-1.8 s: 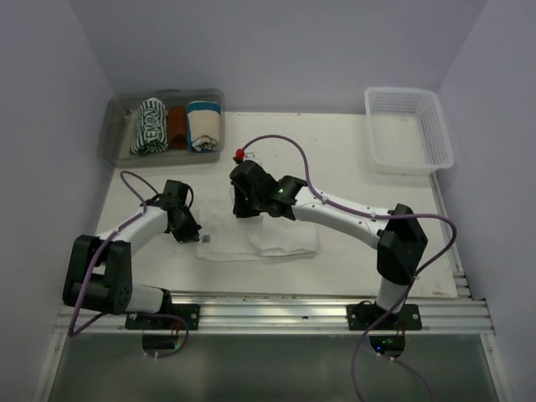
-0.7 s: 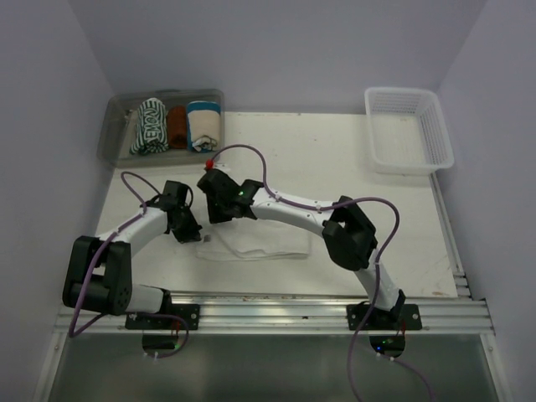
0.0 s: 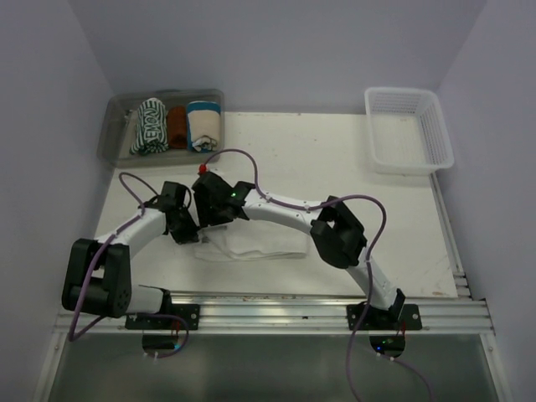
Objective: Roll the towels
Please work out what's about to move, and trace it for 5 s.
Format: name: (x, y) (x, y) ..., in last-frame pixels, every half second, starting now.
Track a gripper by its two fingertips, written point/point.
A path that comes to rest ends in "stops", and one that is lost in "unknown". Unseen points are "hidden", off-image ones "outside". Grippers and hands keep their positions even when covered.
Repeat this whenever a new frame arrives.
robot's left gripper: (197, 239)/(197, 239) (188, 221)/(188, 221) (185, 217)/(185, 217) (182, 211)/(182, 211) (183, 213)/(183, 213) (183, 214)/(183, 214) (181, 215)/(181, 215) (203, 234)/(203, 234) (199, 247)/(199, 247) (208, 229)/(208, 229) (207, 235)/(207, 235)
robot's right gripper: (201, 224)/(215, 221) (254, 211)/(254, 211) (229, 235)/(229, 235) (207, 248)/(207, 248) (230, 227)/(230, 227) (221, 242)/(221, 242) (210, 255)/(210, 255) (268, 222)/(268, 222) (282, 236)/(283, 236) (290, 206)/(291, 206) (301, 222)/(301, 222)

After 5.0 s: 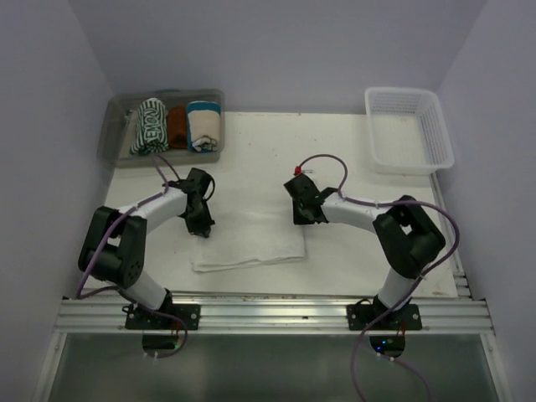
white towel: (249, 240) (239, 242) (239, 242) (245, 239) (258, 238) (263, 240) (263, 240) (263, 238) (267, 232) (271, 226) (273, 226)
robot's left gripper: (207, 235)/(207, 235) (212, 209)/(212, 209) (205, 217)/(205, 217) (199, 217)/(199, 217) (228, 199)/(228, 199) (229, 192)/(229, 192) (228, 216)/(228, 216) (228, 212)/(228, 212) (231, 195)/(231, 195) (236, 219)/(236, 219) (242, 225)/(242, 225)
robot's right gripper: (301, 221)/(301, 221) (292, 263)/(292, 263) (280, 246)/(280, 246) (284, 246)/(284, 246) (290, 267)/(291, 267) (290, 238)/(292, 238) (263, 202)/(264, 202) (259, 196)/(260, 196) (272, 189)/(273, 190) (283, 190)/(285, 190) (296, 235)/(299, 234)

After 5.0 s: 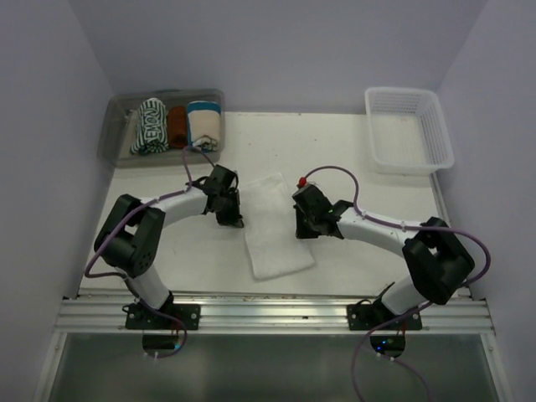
robot's left gripper: (242, 225)/(242, 225) (244, 203)/(244, 203) (251, 224)/(251, 224) (252, 252)/(252, 252) (255, 252)/(255, 252) (249, 262)/(249, 262) (232, 229)/(232, 229) (246, 253)/(247, 253) (243, 259)/(246, 259) (244, 257)/(247, 257) (251, 251)/(253, 251)
robot's right gripper: (296, 235)/(299, 235) (291, 247)/(293, 247) (292, 245)/(299, 243) (300, 256)/(302, 255) (296, 258)/(298, 258) (292, 264)/(298, 262) (276, 274)/(288, 262) (286, 271)/(298, 260) (289, 277)/(298, 267) (293, 269)/(293, 269) (287, 261)/(287, 261)

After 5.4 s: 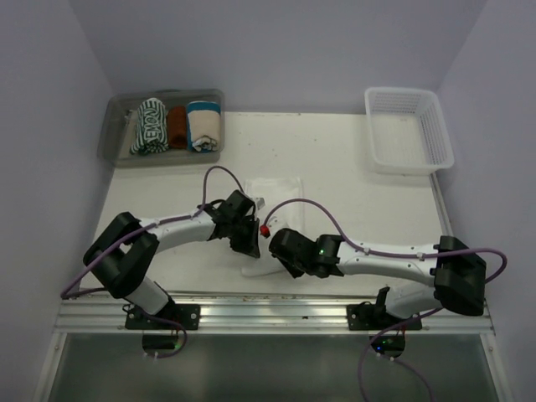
robot's left gripper: (258, 255)/(259, 255) (258, 255)/(259, 255) (257, 254)/(258, 254) (257, 253)/(258, 253) (256, 253)/(257, 253) (256, 252)/(257, 252) (254, 225)/(256, 225) (236, 242)/(255, 245) (239, 251)/(256, 256) (241, 255)/(254, 259) (240, 258)/(254, 262)
robot's right gripper: (288, 267)/(293, 262) (283, 276)/(291, 265) (281, 273)/(285, 267) (282, 270)/(282, 269) (280, 262)/(280, 262) (274, 253)/(274, 252) stops

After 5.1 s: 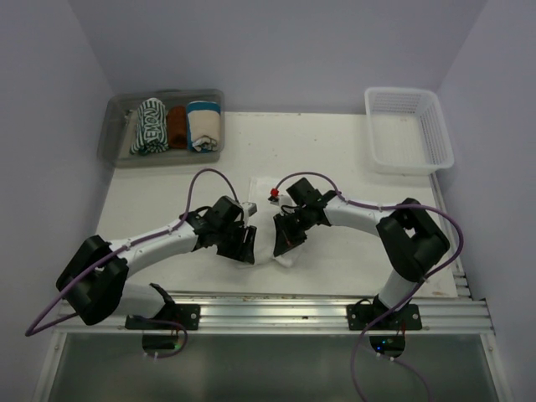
white towel: (276, 222) (276, 222) (276, 222) (277, 219) (278, 218) (279, 217) (279, 217) (279, 215) (280, 212) stops
robot's left gripper: (240, 258)/(254, 262) (241, 259)/(252, 262) (244, 262)/(248, 263) (250, 249)/(250, 249) (251, 248)/(251, 248) (251, 248)/(251, 248) (251, 248)/(251, 248) (251, 246)/(251, 246) (254, 240)/(254, 240) (255, 237)/(255, 237) (255, 232)/(256, 232)
robot's right gripper: (276, 254)/(276, 254) (276, 254)/(276, 254) (276, 254)/(276, 253) (281, 253)/(281, 253) (285, 250)/(292, 247) (283, 264)/(294, 254) (290, 263)/(295, 257) (293, 253)/(293, 253) (296, 241)/(296, 241) (296, 232)/(296, 232) (294, 231)/(294, 231)

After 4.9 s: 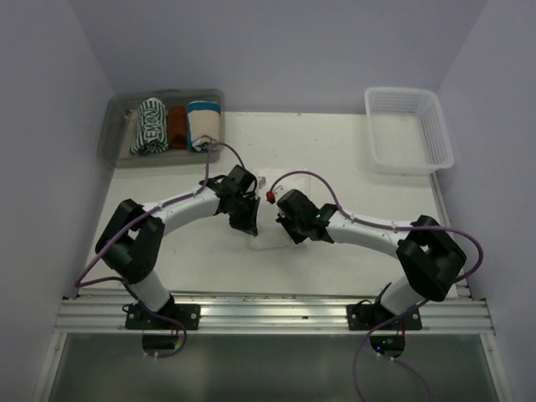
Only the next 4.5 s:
robot's left gripper: (256, 233)/(256, 233) (248, 228)/(256, 229) (256, 215)/(257, 216) (264, 232)/(264, 232) (267, 232)/(267, 232) (267, 232)/(267, 232) (267, 231)/(267, 231) (265, 227)/(265, 227) (259, 223)/(259, 223) (259, 231)/(259, 231)
robot's right gripper: (294, 233)/(294, 233) (292, 231)/(292, 231) (291, 231)/(291, 231) (292, 231)/(292, 231) (304, 233)/(309, 231) (290, 237)/(293, 236) (299, 231)/(300, 230) stops

